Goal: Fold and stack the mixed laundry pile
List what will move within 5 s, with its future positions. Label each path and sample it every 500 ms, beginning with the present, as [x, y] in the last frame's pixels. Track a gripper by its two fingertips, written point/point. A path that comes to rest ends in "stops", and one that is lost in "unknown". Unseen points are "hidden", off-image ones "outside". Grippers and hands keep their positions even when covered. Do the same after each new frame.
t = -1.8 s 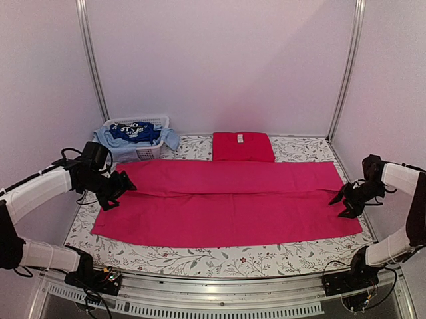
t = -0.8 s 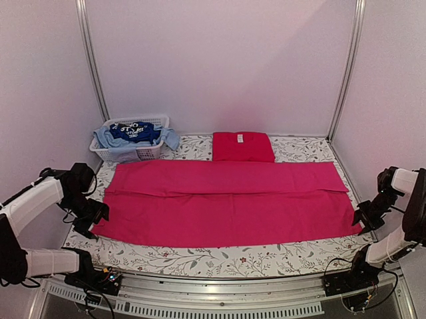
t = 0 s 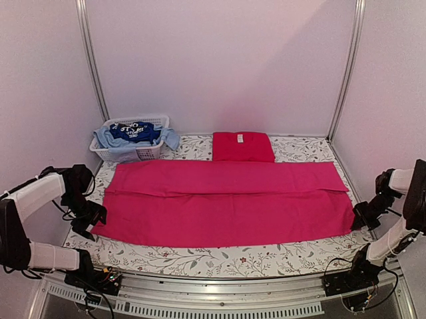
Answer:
pink trousers: [225, 202] [225, 202] [225, 201] [224, 193] [225, 193] [222, 189] [218, 182] [218, 183] [219, 186] [222, 195] [222, 195]
robot's left gripper: [94, 240]/[104, 224] [91, 240]/[101, 227] [99, 232]/[100, 231] [84, 207]/[84, 207] [75, 200]/[75, 200] [89, 173]/[89, 173] [103, 171]/[107, 166] [107, 167]/[124, 151] [117, 195]/[135, 182] [100, 192]/[116, 173] [102, 213]/[110, 198]
robot's right gripper: [352, 229]/[352, 229] [352, 225]/[352, 225] [351, 222]/[351, 222] [361, 203]/[361, 203] [368, 190]/[369, 190] [349, 163]/[349, 163] [327, 152]/[330, 158] [320, 145]/[327, 156] [306, 169]/[311, 177] [315, 174]/[320, 181] [237, 179]/[242, 179]

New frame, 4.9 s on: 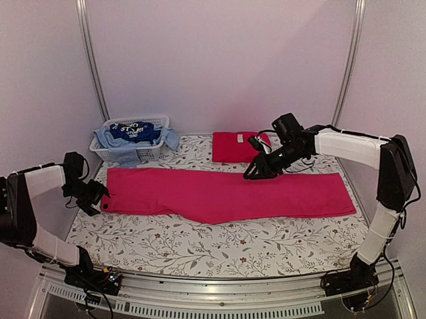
robot's left gripper: [100, 212]/[109, 197] [108, 214]/[113, 205] [101, 184]/[101, 183] [92, 182]/[92, 182] [95, 186]/[95, 186] [96, 185]/[96, 185] [96, 186]/[96, 186] [100, 193]/[101, 193] [130, 181]/[151, 178] [164, 187]/[183, 199] [190, 197]/[200, 222]
robot's right gripper: [246, 177]/[251, 178] [199, 203]/[207, 196] [204, 220]/[210, 214] [227, 193]/[233, 189] [189, 210]/[199, 198] [204, 207]/[204, 207] [214, 180]/[214, 180] [214, 204]/[214, 204] [225, 217]/[225, 217] [230, 213]/[231, 213] [230, 210]/[230, 210]

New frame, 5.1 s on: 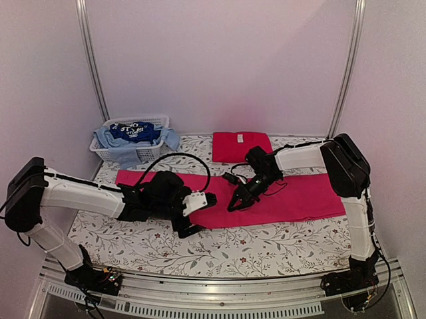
robot's left gripper: [197, 201]/[205, 228] [205, 202]/[211, 228] [205, 180]/[211, 196] [197, 184]/[205, 201] [199, 211]/[204, 239] [200, 193]/[207, 215] [198, 180]/[206, 199] [195, 178]/[204, 193] [189, 174]/[200, 189] [160, 161]/[177, 170] [145, 176]/[164, 180]
robot's right gripper: [230, 210]/[230, 210] [229, 210]/[230, 210] [231, 190]/[240, 192] [240, 194]/[245, 195] [247, 210]/[252, 210] [252, 213]/[257, 211] [218, 222]/[224, 215] [205, 220]/[212, 211] [198, 221]/[202, 213] [190, 219]/[193, 212] [185, 235]/[187, 228]

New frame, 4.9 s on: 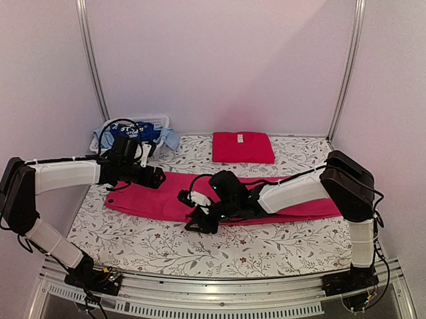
pink trousers: [226, 199] [222, 210] [222, 214] [222, 215] [224, 213] [220, 209] [217, 205] [216, 204] [213, 202] [205, 196] [202, 193]
robot's left gripper: [146, 174]/[165, 178] [139, 185]/[158, 187] [132, 191]/[152, 188] [126, 222]/[144, 212] [118, 213]/[129, 205] [110, 182]/[123, 173] [172, 167]/[187, 171] [186, 182]/[201, 193] [168, 194]/[184, 199] [144, 186]/[159, 184] [161, 177]/[177, 178]
robot's right gripper: [185, 230]/[188, 223] [188, 249]/[189, 237] [205, 246]/[205, 230] [232, 197]/[238, 191] [268, 200]/[277, 202] [282, 198]/[291, 203] [330, 185]/[336, 192] [335, 208]/[341, 214] [331, 210]/[338, 217] [317, 186]/[323, 192] [320, 190]/[324, 193]

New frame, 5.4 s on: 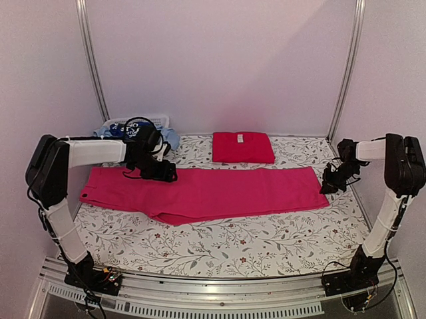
pink trousers: [202, 193] [202, 193] [202, 193] [202, 193] [202, 193] [203, 193] [203, 193] [205, 194] [207, 195] [209, 197] [210, 197]
robot's left gripper: [160, 177]/[177, 179] [169, 178]/[184, 186] [179, 191]/[188, 204] [170, 206]/[176, 218] [171, 204]/[172, 206] [171, 211]/[175, 220] [172, 206]/[172, 206] [176, 224]/[176, 224] [180, 216]/[180, 216] [182, 217]/[182, 217] [186, 224]/[191, 236]
robot's right gripper: [320, 192]/[320, 192] [323, 186]/[323, 186] [325, 188]/[325, 188] [325, 188]/[325, 188] [328, 184]/[328, 184] [327, 187]/[327, 187] [328, 188]/[328, 188] [329, 195]/[329, 195] [332, 192]/[332, 192] [338, 181]/[338, 181] [334, 192]/[341, 196]

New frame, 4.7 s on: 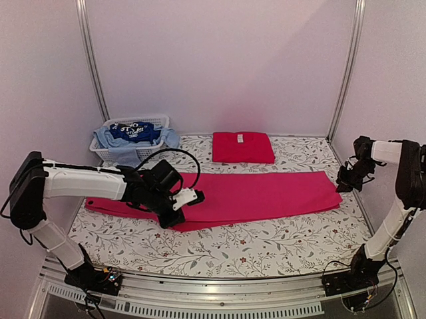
pink trousers: [210, 197] [210, 197] [225, 198] [241, 198] [245, 199] [238, 199] [218, 202] stops
robot's left gripper: [184, 222]/[184, 222] [185, 206]/[194, 222] [145, 175]/[167, 175] [159, 206]/[182, 207] [156, 201]/[178, 196] [133, 202]/[154, 194] [130, 179]/[152, 175] [141, 195]/[160, 192] [185, 212]/[202, 227] [179, 239]/[184, 243] [188, 200]/[201, 207]
robot's right gripper: [337, 190]/[337, 190] [332, 184]/[343, 190] [331, 189]/[331, 189] [354, 191]/[360, 195] [333, 166]/[345, 172] [308, 187]/[318, 193] [321, 182]/[332, 190] [341, 180]/[350, 188] [316, 185]/[325, 192] [318, 193]/[326, 201] [344, 180]/[355, 188]

